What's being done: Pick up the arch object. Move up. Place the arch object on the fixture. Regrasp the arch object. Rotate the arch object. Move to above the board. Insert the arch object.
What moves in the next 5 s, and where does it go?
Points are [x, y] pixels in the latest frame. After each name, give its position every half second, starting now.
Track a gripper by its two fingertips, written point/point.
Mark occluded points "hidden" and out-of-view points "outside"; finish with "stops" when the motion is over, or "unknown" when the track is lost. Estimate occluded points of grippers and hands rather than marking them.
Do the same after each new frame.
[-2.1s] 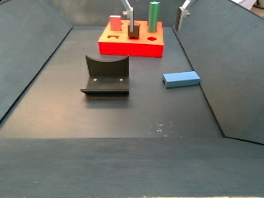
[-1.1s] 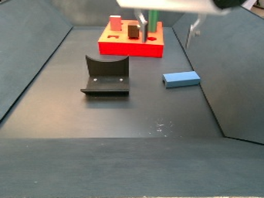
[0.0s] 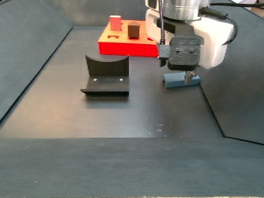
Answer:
blue arch block: [181, 79] [181, 79] [181, 79] [180, 79] [179, 79] [181, 70] [183, 61] [187, 47] [190, 32] [187, 18] [169, 14]
gripper: [163, 67]/[185, 81] [169, 67]/[189, 81] [169, 73]/[188, 87] [175, 76]/[184, 82] [174, 75]/[183, 81] [174, 71]/[182, 77] [177, 59]/[186, 65] [178, 46]/[188, 53] [183, 29]/[193, 35] [180, 16]/[193, 21] [162, 12]/[177, 16]

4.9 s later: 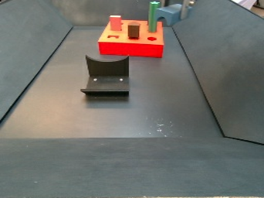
blue arch block: [173, 14] [153, 12] [139, 14] [126, 18] [116, 18] [110, 24] [109, 42] [107, 60] [106, 71] stops
gripper: [166, 13]/[180, 17] [146, 10]/[162, 13] [130, 11]/[146, 13] [118, 19]/[134, 20] [108, 18]/[124, 19] [99, 18]/[115, 18] [100, 41]/[114, 40] [100, 64]/[113, 63] [91, 65]/[120, 65] [87, 47]/[119, 47] [84, 23]/[118, 22]

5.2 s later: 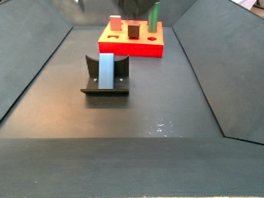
blue arch block: [106, 71] [106, 71] [106, 71] [106, 71] [106, 71] [106, 71] [106, 71] [107, 71] [108, 71] [110, 69] [123, 56]
gripper: [85, 7]/[120, 6] [86, 6]/[120, 4] [86, 9]/[121, 5] [86, 9]/[121, 6] [87, 7]/[123, 5] [86, 5]/[123, 3] [88, 15]/[124, 12] [92, 42]/[125, 39] [94, 59]/[124, 57] [103, 67]/[116, 65] [115, 53]/[129, 51]

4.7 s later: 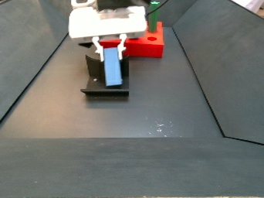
blue arch block: [113, 67] [130, 49] [153, 25] [167, 12] [165, 13] [166, 14] [168, 14] [170, 14] stops
gripper: [106, 63]/[119, 62] [122, 44]/[137, 43] [145, 19]/[161, 18] outside [159, 0]/[177, 1] [160, 1]/[175, 3] outside/[176, 3] outside/[175, 4] [169, 0]/[173, 4] [172, 0]/[170, 4] [176, 1]/[167, 3]

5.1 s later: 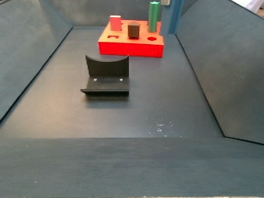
blue arch block: [172, 13] [171, 13] [170, 22] [169, 33] [168, 44] [166, 60] [164, 68] stops
gripper: [176, 1]/[166, 3] [178, 2]/[164, 3] [180, 2]/[163, 2] [180, 11]/[163, 11] [175, 36]/[160, 36] [171, 55]/[157, 56] [169, 63]/[156, 63] [177, 61]/[147, 61] [182, 42]/[150, 41] [181, 38]/[152, 41] [178, 36]/[155, 43]

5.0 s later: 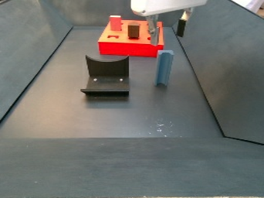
gripper: [178, 36]/[155, 43] [173, 35]/[160, 45] [168, 34]/[166, 46] [163, 34]/[172, 47] [158, 34]/[177, 46] [154, 35]/[181, 45] [152, 37]/[183, 43] [151, 39]/[184, 41] [151, 45]/[183, 45] [150, 62]/[179, 62] [158, 64]/[171, 64]

